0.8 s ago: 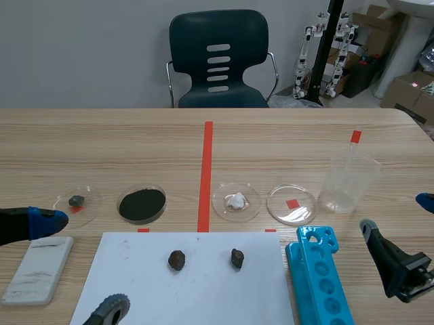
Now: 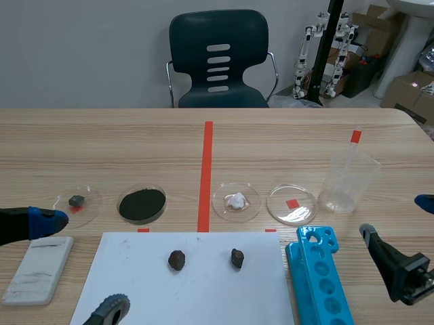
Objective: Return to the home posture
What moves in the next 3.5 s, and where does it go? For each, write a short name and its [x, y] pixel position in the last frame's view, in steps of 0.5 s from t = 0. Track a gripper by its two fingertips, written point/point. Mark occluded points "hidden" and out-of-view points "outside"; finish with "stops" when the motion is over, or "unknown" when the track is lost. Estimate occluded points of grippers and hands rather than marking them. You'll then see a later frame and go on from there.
robot's right gripper: [370, 225]/[423, 198] [371, 223]/[433, 191] [338, 244]/[401, 193] [317, 308]/[364, 228] stops

